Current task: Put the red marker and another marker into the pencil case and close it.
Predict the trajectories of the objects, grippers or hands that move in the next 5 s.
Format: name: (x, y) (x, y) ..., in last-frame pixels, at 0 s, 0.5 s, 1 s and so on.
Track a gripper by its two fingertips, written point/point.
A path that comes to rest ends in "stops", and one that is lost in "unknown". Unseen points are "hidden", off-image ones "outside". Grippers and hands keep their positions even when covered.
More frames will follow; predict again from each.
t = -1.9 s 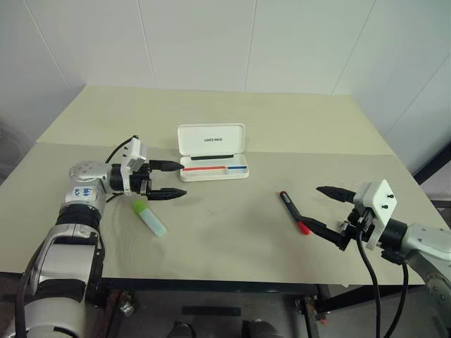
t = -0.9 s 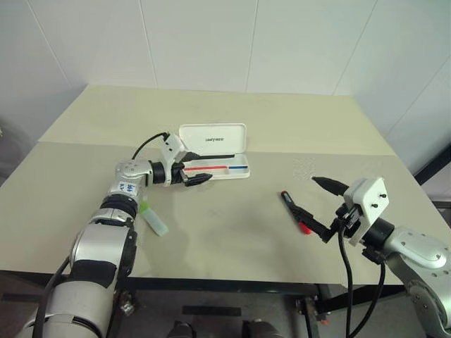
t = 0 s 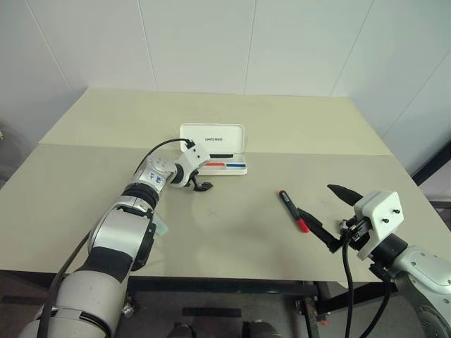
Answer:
white pencil case: (213, 149) (213, 150) (211, 150) (199, 146) (218, 158) (221, 186) (225, 189) (228, 192) stops
left gripper: (201, 168)/(213, 185) (201, 168)/(213, 185) (203, 173)/(207, 179) (201, 170)/(205, 175) (211, 183)/(213, 190) (207, 212)/(208, 219) (212, 217)/(213, 224) (214, 220)/(214, 226) (221, 217)/(218, 244) (227, 196)/(229, 236) (203, 185)/(205, 219)
right gripper: (327, 185)/(297, 208) (333, 182)/(302, 204) (333, 180)/(302, 202) (333, 175)/(302, 199) (334, 175)/(304, 200) (334, 178)/(307, 203) (330, 176)/(305, 202) (328, 177)/(303, 202) (324, 179)/(300, 204) (310, 190)/(288, 212) (306, 200)/(283, 215)

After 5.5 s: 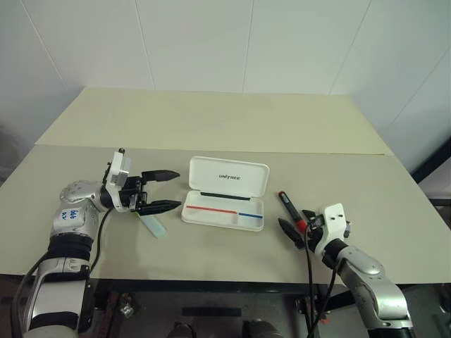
black marker with red cap: (295, 213) (301, 199) (268, 175) (231, 186) (222, 194) (221, 198) stops
left gripper: (180, 175)/(182, 203) (180, 171)/(183, 200) (178, 171)/(181, 200) (170, 175)/(173, 204) (168, 179)/(171, 209) (170, 178)/(172, 209) (169, 178)/(176, 208) (150, 177)/(170, 196) (113, 191)/(149, 193) (119, 208)/(152, 202) (135, 215)/(158, 207)
right gripper: (302, 210)/(278, 218) (307, 199)/(292, 204) (274, 176)/(267, 182) (235, 183)/(232, 192) (225, 189)/(224, 199) (221, 183)/(219, 205) (229, 176)/(225, 212) (251, 178)/(246, 215) (273, 185)/(271, 221) (274, 185)/(274, 219) (272, 181)/(271, 216)

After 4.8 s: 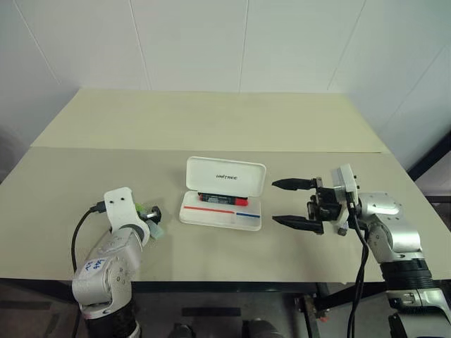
highlighter with green cap: (147, 220) (153, 209) (159, 195) (174, 190) (204, 203) (211, 208) (212, 211) (213, 215) stops
left gripper: (128, 219)/(157, 209) (144, 205)/(164, 201) (160, 187)/(174, 192) (183, 181)/(189, 193) (214, 195)/(216, 209) (223, 200)/(223, 215) (230, 191)/(229, 212) (237, 178)/(235, 208) (229, 160)/(222, 198) (204, 157)/(202, 191) (184, 155)/(187, 186)
right gripper: (271, 184)/(272, 218) (273, 180)/(272, 214) (275, 178)/(272, 211) (278, 177)/(273, 209) (287, 183)/(278, 214) (291, 189)/(281, 221) (300, 188)/(286, 216) (311, 186)/(291, 209) (330, 198)/(304, 210) (343, 215)/(317, 219) (353, 228)/(330, 226)

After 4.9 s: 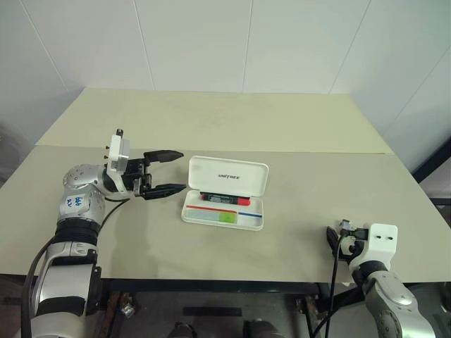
small grey pencil sharpener: (344, 227) (337, 220) (307, 187) (272, 204) (252, 213) (247, 216) (249, 219) stops
left gripper: (184, 155)/(187, 186) (184, 154)/(188, 186) (182, 158)/(185, 189) (181, 165)/(185, 195) (181, 169)/(185, 199) (184, 169)/(188, 200) (184, 167)/(188, 198) (180, 151)/(187, 181) (179, 144)/(186, 165) (181, 152)/(184, 158) (184, 156)/(185, 158)
right gripper: (354, 228)/(328, 227) (343, 220)/(330, 220) (309, 187)/(304, 192) (275, 201)/(270, 208) (254, 209)/(251, 217) (248, 208)/(244, 221) (251, 191)/(244, 222) (270, 170)/(258, 202) (290, 178)/(279, 211) (301, 184)/(290, 216) (302, 182)/(290, 213)

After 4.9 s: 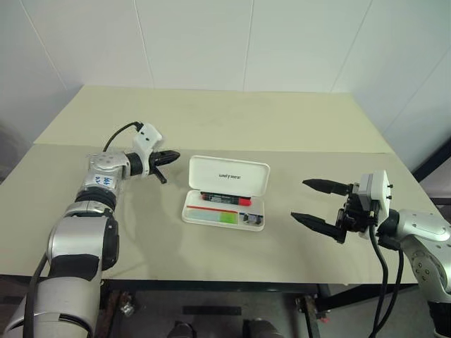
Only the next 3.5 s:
white pencil case: (226, 194) (228, 196) (227, 208) stops
left gripper: (179, 154)/(180, 156) (206, 166)/(206, 169) (207, 182)/(207, 185) (214, 192)/(214, 195) (217, 204)/(216, 206) (221, 195)/(220, 197) (217, 168)/(217, 176) (198, 163)/(202, 189)
right gripper: (302, 182)/(290, 213) (302, 182)/(290, 214) (307, 184)/(299, 217) (330, 170)/(330, 202) (325, 175)/(326, 208) (322, 177)/(324, 211) (322, 174)/(324, 208) (327, 165)/(328, 197)

